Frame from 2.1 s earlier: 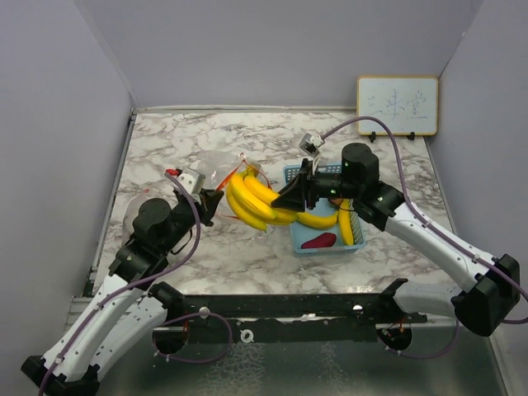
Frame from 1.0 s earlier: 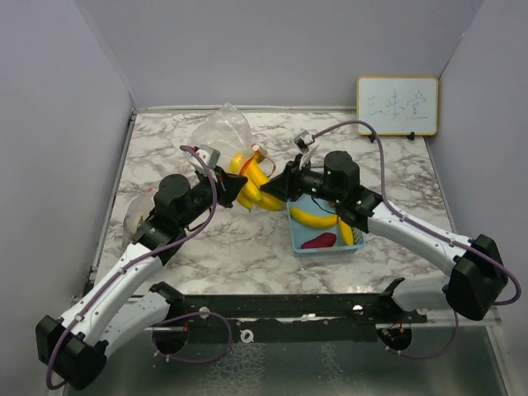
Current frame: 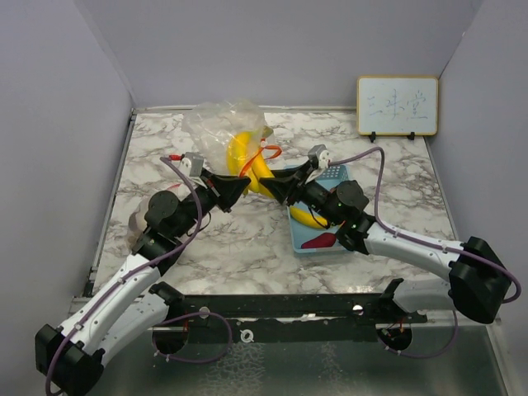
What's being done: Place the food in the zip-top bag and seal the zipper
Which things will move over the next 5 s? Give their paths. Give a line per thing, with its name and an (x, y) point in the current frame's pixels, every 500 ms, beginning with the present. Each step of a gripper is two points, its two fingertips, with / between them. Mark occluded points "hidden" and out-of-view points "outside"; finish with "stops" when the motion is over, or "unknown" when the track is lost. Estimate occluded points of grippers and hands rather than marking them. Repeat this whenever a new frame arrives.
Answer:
clear zip-top bag with orange zipper: (231, 139) (240, 141) (244, 153) (246, 170) (242, 196) (241, 206) (250, 179) (253, 170) (250, 176) (248, 182) (242, 187)
bunch of yellow bananas: (250, 163) (248, 158) (251, 168) (252, 179) (248, 192) (247, 197) (254, 182) (255, 178) (252, 185) (248, 191) (237, 195)
robot's left gripper: (250, 178)/(250, 178) (258, 184)/(258, 184) (261, 183)/(261, 183) (263, 188)/(263, 188) (249, 175)/(249, 175) (246, 171)/(246, 171) (239, 171)/(239, 171) (212, 174)/(212, 174) (227, 167)/(227, 167) (232, 176)/(232, 176) (232, 189)/(232, 189)
robot's right gripper: (263, 175)/(268, 170) (261, 167)/(266, 164) (263, 158)/(268, 155) (263, 179)/(277, 175) (286, 179)/(306, 173) (274, 189)/(291, 184) (269, 185)/(270, 184) (257, 152)/(258, 151) (251, 176)/(252, 175) (256, 175)/(257, 174) (272, 214)/(277, 211)

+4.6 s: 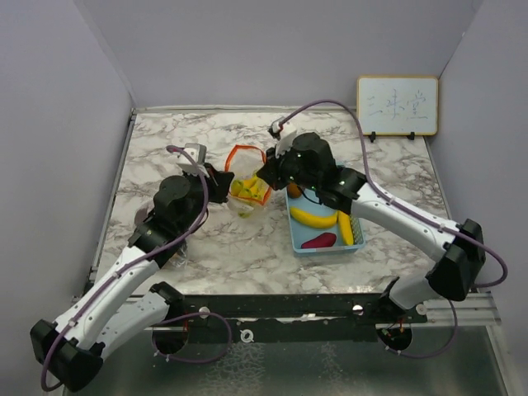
clear zip-top bag with orange zipper: (248, 183) (240, 188) (252, 217) (252, 215) (251, 215) (251, 215) (251, 215) (251, 215) (251, 215) (251, 215) (241, 214)
bunch of yellow bananas: (248, 192) (234, 196) (246, 225) (247, 223) (246, 223) (246, 223) (246, 223) (246, 223) (246, 224) (246, 224) (233, 224)
single yellow banana: (314, 219) (314, 219) (314, 219) (314, 219) (314, 219) (311, 211) (296, 179) (256, 190) (251, 216) (255, 219) (243, 216)
brown kiwi: (295, 188) (295, 188) hidden (295, 188) (295, 188) (299, 187) (320, 188) hidden hidden hidden (318, 187)
robot's left gripper: (233, 173)/(233, 173) (225, 170)/(225, 170) (233, 200)/(233, 200) (232, 192)/(232, 192) stops
robot's right gripper: (258, 173)/(259, 173) (265, 197)/(269, 195) (262, 191)/(280, 181) (301, 207)/(329, 201) (301, 216)/(324, 206) (304, 215)/(310, 212) (290, 179)/(296, 175) (248, 194)/(248, 188) (246, 206)/(249, 197) (276, 186)/(291, 181) (318, 218)/(342, 218)

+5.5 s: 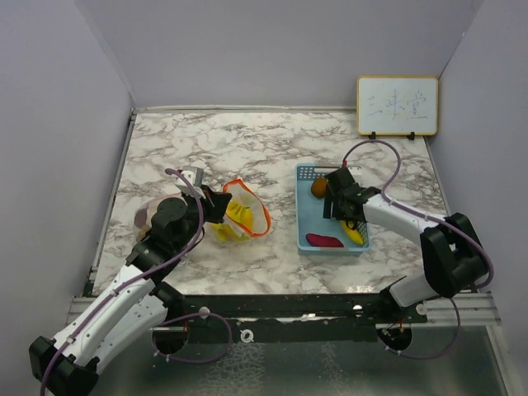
clear zip-top bag with orange zipper: (239, 214) (257, 213) (262, 223) (259, 216) (257, 217) (256, 217) (253, 219) (250, 219) (255, 201) (252, 211) (255, 222)
bunch of yellow bananas: (231, 224) (250, 223) (258, 230) (253, 223) (251, 225) (250, 225) (248, 226) (245, 227) (255, 208) (251, 220) (252, 230)
single yellow banana: (241, 215) (261, 217) (266, 227) (263, 218) (261, 221) (260, 223) (258, 225) (256, 225) (258, 208) (256, 219) (259, 227)
single yellow banana: (351, 228) (342, 224) (297, 183) (262, 183) (256, 196) (259, 211) (259, 218) (256, 217) (257, 202) (255, 213) (259, 222)
robot's left gripper: (230, 193)/(230, 193) (243, 191)/(243, 191) (246, 203)/(246, 203) (247, 192)/(247, 192) (247, 193)/(247, 193) (247, 194)/(247, 194) (247, 194)/(247, 194) (247, 194)/(247, 194) (239, 193)/(242, 193) (229, 193)/(249, 196) (205, 192)/(232, 204)
robot's right gripper: (331, 213)/(352, 215) (332, 210)/(339, 211) (283, 189)/(287, 185) (254, 190)/(255, 182) (251, 205)/(254, 192) (259, 191)/(267, 180) (265, 210)/(268, 207) (268, 222)/(271, 219) (251, 178)/(252, 177) (249, 193)/(250, 192) (256, 202)/(256, 200)

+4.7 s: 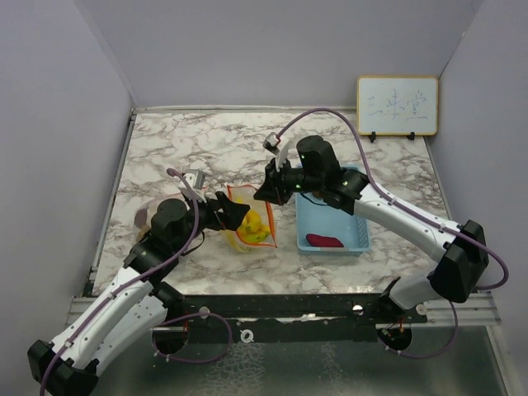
clear zip-top bag with orange zipper: (250, 218) (259, 225) (263, 228) (263, 228) (263, 227) (263, 223) (262, 220) (259, 219) stops
bunch of yellow bananas: (248, 228) (255, 231) (259, 232) (260, 230) (260, 229) (260, 228) (259, 227) (254, 227) stops
single yellow banana: (254, 226) (262, 228) (266, 228) (266, 227) (266, 226) (266, 225) (264, 223) (260, 222) stops
single yellow banana: (253, 220) (264, 222) (268, 223) (267, 223) (265, 223) (265, 220) (264, 218) (261, 216) stops
robot's left gripper: (224, 201)/(248, 205) (204, 188)/(219, 197) (225, 211)/(235, 229) (233, 212)/(243, 235) (239, 207)/(248, 226) (244, 212)/(247, 219) (239, 209)/(240, 210) stops
robot's right gripper: (254, 197)/(254, 196) (255, 205)/(255, 204) (249, 198)/(249, 196) (249, 199)/(249, 197) (249, 199)/(249, 198) (248, 197)/(248, 195) (258, 188)/(259, 185) (270, 180)/(287, 158) (314, 175)/(343, 174) (321, 192)/(349, 193) (333, 194)/(345, 194)

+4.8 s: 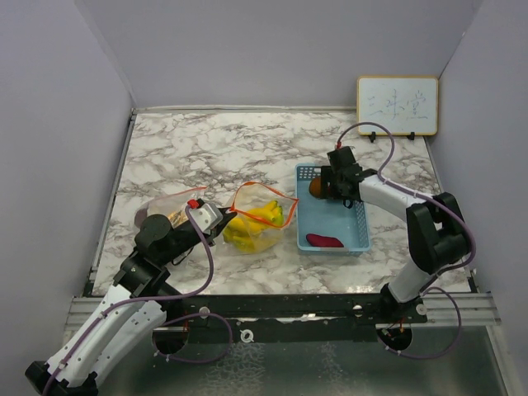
round reddish peach: hidden (328, 172) (277, 189) (253, 204) (244, 209) stops
brown kiwi: (318, 187) (318, 187) hidden hidden hidden (318, 187) (316, 187) (315, 189) (285, 191) (264, 206) (257, 219)
robot's right gripper: (326, 194)/(348, 195) (329, 186)/(342, 186) (278, 204)/(283, 192) (262, 220)/(270, 202) (286, 175)/(314, 164) (312, 183)/(340, 183) (308, 186)/(329, 187) (314, 185)/(327, 186) (292, 176)/(304, 169) (260, 212)/(268, 201) (279, 200)/(304, 185)

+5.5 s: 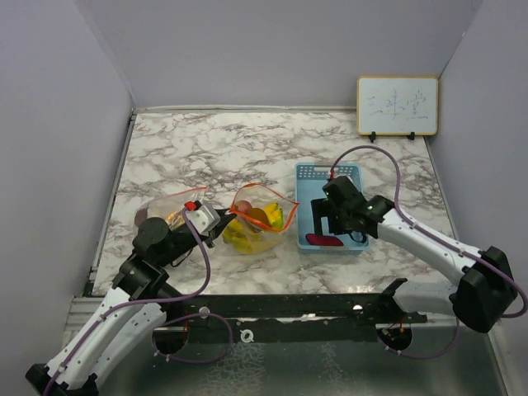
clear zip-top bag with orange zipper: (257, 219) (257, 219) (257, 219) (255, 220) (255, 220) (256, 220) (255, 220) (253, 221) (252, 223) (263, 205) (257, 212)
bunch of yellow bananas: (252, 228) (252, 228) (252, 228) (250, 229) (250, 230) (250, 230) (249, 231) (247, 232) (246, 233) (267, 215) (256, 229)
single yellow banana: (257, 224) (257, 224) (257, 224) (256, 226) (256, 226) (256, 227) (255, 227) (253, 229) (252, 229) (267, 215) (259, 228)
round reddish peach: (243, 210) (243, 210) (243, 210) (243, 210) (242, 210) (241, 210) (241, 210) (240, 210) (239, 210) (248, 199) (243, 207)
purple sweet potato: (324, 240) (323, 243) (315, 231) (289, 204) (279, 206) (276, 210) (273, 213) (273, 215) (274, 215) (272, 202) (268, 202)
light blue plastic basket: (332, 208) (328, 212) (328, 213) (328, 213) (328, 213) (328, 213) (328, 213) (328, 213) (328, 213) (339, 209) (344, 207)
robot's left gripper: (235, 211)/(236, 212) (235, 212)/(236, 213) (234, 212)/(235, 213) (234, 212)/(235, 213) (234, 212)/(235, 213) (234, 212)/(235, 213) (234, 212)/(235, 213) (234, 210)/(234, 211) (234, 210)/(234, 211) (226, 206)/(227, 207) (220, 196)/(221, 197)
robot's right gripper: (316, 230)/(346, 226) (309, 250)/(335, 243) (310, 241)/(322, 237) (286, 214)/(293, 204) (265, 215)/(268, 203) (264, 221)/(270, 196) (266, 190)/(277, 171) (284, 202)/(287, 198) (286, 211)/(294, 204) (291, 171)/(292, 170) (289, 185)/(290, 184)

